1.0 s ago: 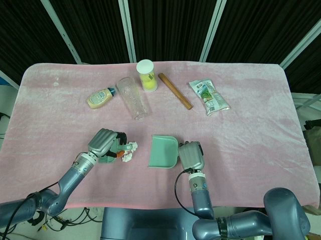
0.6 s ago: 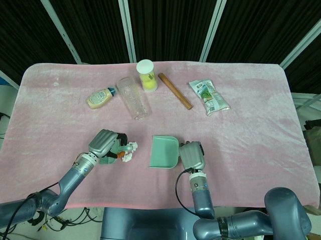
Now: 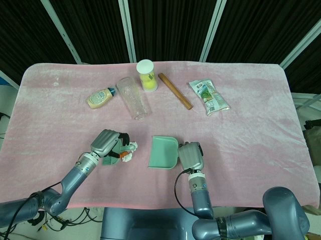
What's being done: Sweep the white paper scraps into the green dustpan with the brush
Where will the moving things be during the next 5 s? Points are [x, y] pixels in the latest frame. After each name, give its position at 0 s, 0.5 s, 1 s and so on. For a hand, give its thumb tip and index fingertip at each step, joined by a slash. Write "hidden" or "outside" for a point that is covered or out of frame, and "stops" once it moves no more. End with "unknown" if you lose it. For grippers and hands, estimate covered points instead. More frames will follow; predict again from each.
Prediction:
green hand brush: [116, 151] [124, 151] [136, 152] [149, 152] [156, 150] [150, 149] [151, 151] [158, 151] [160, 149] [156, 145] [151, 142]
larger white paper scrap: [131, 147] hidden hidden hidden hidden hidden hidden hidden hidden hidden [156, 149]
smaller white paper scrap: [127, 157] [127, 157] hidden hidden [147, 159] [146, 161] hidden hidden hidden [156, 161] [156, 161]
left robot hand: [128, 152]/[124, 146] [136, 153]/[133, 146] [148, 155]/[145, 148] [161, 153]/[158, 146] [167, 151]/[163, 144] [160, 149]/[157, 142] [161, 152]/[158, 145] [169, 152]/[165, 145] [171, 150]/[167, 142] [165, 145]/[162, 137] [161, 143]/[158, 136]

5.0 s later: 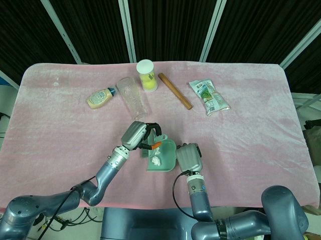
green hand brush: [151, 142] [161, 149] [162, 148] [159, 143] [149, 136] [139, 136] [120, 136] [101, 139] [97, 145] stops
smaller white paper scrap: [156, 161] [160, 162] [162, 163] [162, 163] [164, 166] stops
left robot hand: [161, 143]/[158, 136] [172, 149]/[168, 143] [173, 149]/[170, 141] [168, 143]/[165, 136] [159, 137]/[155, 130] [150, 137]/[147, 129] [134, 142]/[134, 135] [112, 148]/[118, 137] [100, 152]/[108, 134] [87, 162]/[94, 135] [71, 177]/[77, 144]
right robot hand: [181, 157]/[179, 146] [182, 157]/[180, 147] [182, 157]/[180, 147] [183, 157]/[181, 147] [184, 157]/[183, 146] [187, 156]/[182, 137] [194, 154]/[188, 133] [203, 152]/[195, 131] [212, 152]/[204, 130] [229, 160]/[221, 133] [239, 173]/[235, 141]

